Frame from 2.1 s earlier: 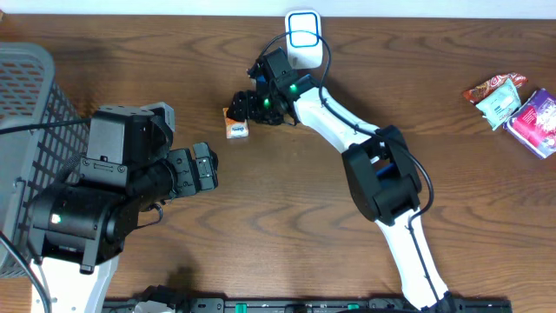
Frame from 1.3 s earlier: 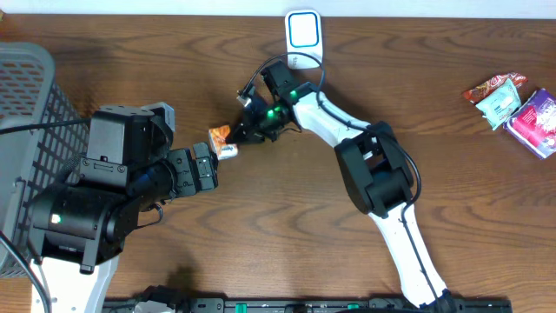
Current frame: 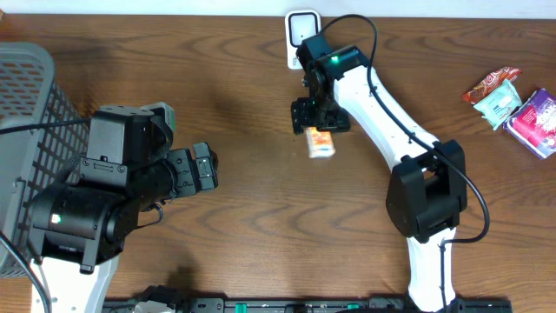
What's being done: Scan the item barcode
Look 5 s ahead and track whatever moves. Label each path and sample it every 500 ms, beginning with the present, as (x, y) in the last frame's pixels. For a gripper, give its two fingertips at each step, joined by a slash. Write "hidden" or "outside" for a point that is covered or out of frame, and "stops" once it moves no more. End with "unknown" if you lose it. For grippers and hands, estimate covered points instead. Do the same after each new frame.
small orange tissue pack: (320, 142) (326, 143) (325, 143) (312, 136) (323, 142) (328, 145) (318, 146) (303, 149) (303, 152) hidden hidden
right gripper: (321, 134)/(314, 134) (324, 134)/(317, 136) (328, 147)/(319, 150) (310, 142)/(305, 138) (320, 149)/(317, 143) (327, 146)/(324, 141) (319, 144)/(317, 139) (305, 147)/(303, 143) (309, 100)/(310, 97) (313, 22)/(320, 22) (362, 16)/(370, 16)

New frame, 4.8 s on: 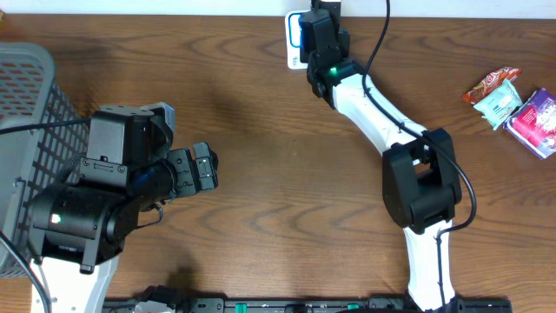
right gripper: (313, 19)/(320, 19) (437, 10)/(446, 10) (513, 99)/(507, 94) (508, 106)/(495, 94) (493, 108)/(497, 89) (443, 199)/(447, 176) (429, 233)/(433, 208) (412, 216)/(436, 197) (391, 189)/(442, 178) (382, 185)/(432, 169) (387, 178)/(434, 167)

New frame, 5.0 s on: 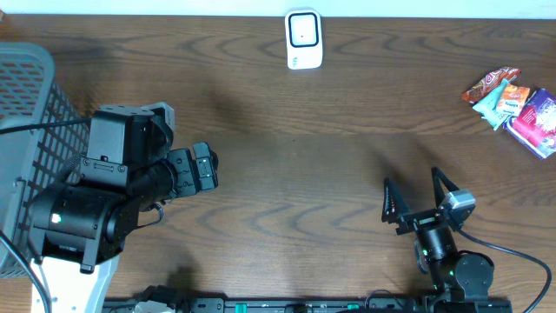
left gripper: (211, 156)/(213, 167) (211, 156)/(213, 167) (211, 156)/(213, 167) (211, 156)/(213, 167) (211, 156)/(213, 167) (211, 157)/(213, 167) (211, 159)/(212, 170) (210, 162)/(212, 173) (203, 162)/(216, 175) (191, 162)/(222, 176) (179, 163)/(226, 177)

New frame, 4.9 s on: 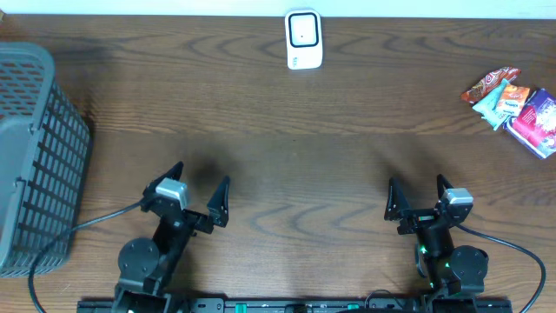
left gripper: (181, 162)/(228, 177) (172, 167)/(219, 178) (163, 173)/(210, 179) (151, 174)/(200, 178) (141, 176)/(192, 177) stops

